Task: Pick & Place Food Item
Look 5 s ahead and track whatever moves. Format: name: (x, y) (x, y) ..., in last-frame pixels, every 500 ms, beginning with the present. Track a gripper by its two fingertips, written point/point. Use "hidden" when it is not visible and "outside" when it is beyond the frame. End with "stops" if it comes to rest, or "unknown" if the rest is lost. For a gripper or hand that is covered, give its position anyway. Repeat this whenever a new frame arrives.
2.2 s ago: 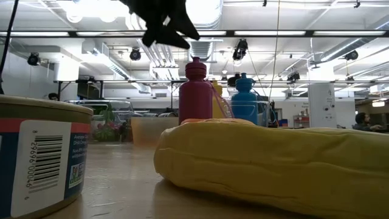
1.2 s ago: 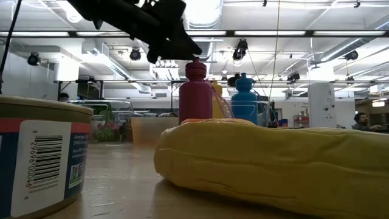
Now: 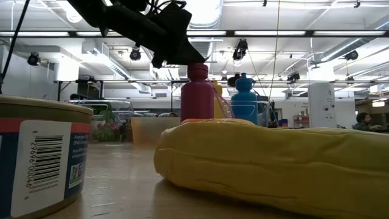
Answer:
magenta water bottle: (198, 104) (200, 87) (208, 50) (216, 63) (220, 86) (221, 101) (220, 109) stops
robot's left gripper: (201, 65)/(204, 64) (206, 50)/(208, 48) (211, 6)/(212, 3) (213, 26)/(216, 24) (223, 51)/(226, 49) (227, 63)/(229, 62) (225, 65)/(230, 63) (225, 62)/(231, 59) (213, 31)/(219, 26) outside outside

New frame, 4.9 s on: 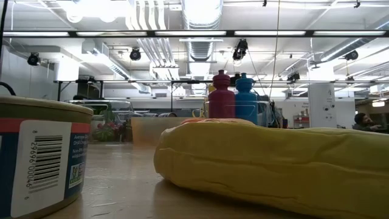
robot's left gripper: outside outside outside outside outside outside (17, 150)/(17, 150) (9, 76)/(9, 76) outside outside outside

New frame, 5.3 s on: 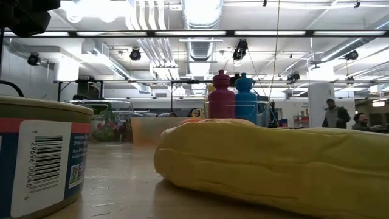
robot's left gripper: outside outside outside outside/(1, 118) outside/(6, 138) outside/(6, 136) outside/(5, 137) outside/(10, 122) (3, 129)/(37, 124) (5, 144)/(38, 141) (6, 143)/(33, 141)

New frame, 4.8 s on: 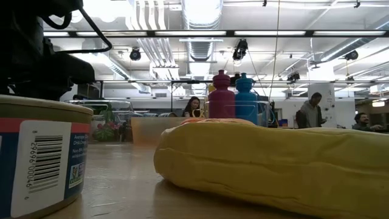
yellowish potato: hidden hidden hidden (30, 87) (61, 83) (91, 79) (116, 80) (119, 106) (118, 117) (116, 120) (116, 120)
robot's left gripper: (4, 143)/(35, 141) (7, 143)/(32, 141) (10, 138)/(32, 135) (38, 83)/(57, 77) (83, 51)/(98, 46) (104, 64)/(116, 61) (115, 81)/(124, 79) (116, 106)/(126, 104) (116, 117)/(126, 117) (112, 116)/(129, 116) (118, 93)/(135, 90)

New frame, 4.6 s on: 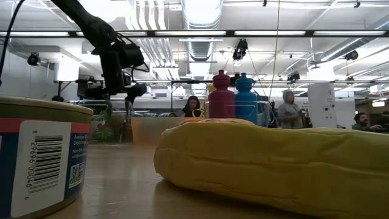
robot's left gripper: (112, 115)/(130, 115) (120, 85)/(136, 82) (143, 52)/(156, 39) outside outside outside outside outside outside stops
robot's right gripper: outside outside outside outside outside outside outside/(232, 11) outside/(234, 22) outside/(237, 21) (238, 4)/(238, 28) (217, 21)/(226, 42)

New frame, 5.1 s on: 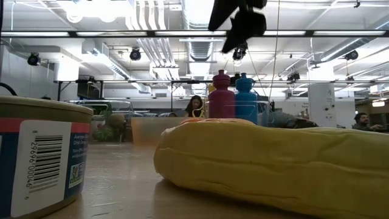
robot's right gripper: (212, 31)/(224, 51) (207, 63)/(226, 78) (208, 66)/(227, 80) (208, 66)/(227, 80) (207, 65)/(226, 80) (194, 68)/(209, 85) (195, 91)/(206, 99) (184, 114)/(193, 111) (189, 117)/(197, 113) (190, 118)/(198, 114) (195, 127)/(203, 122)

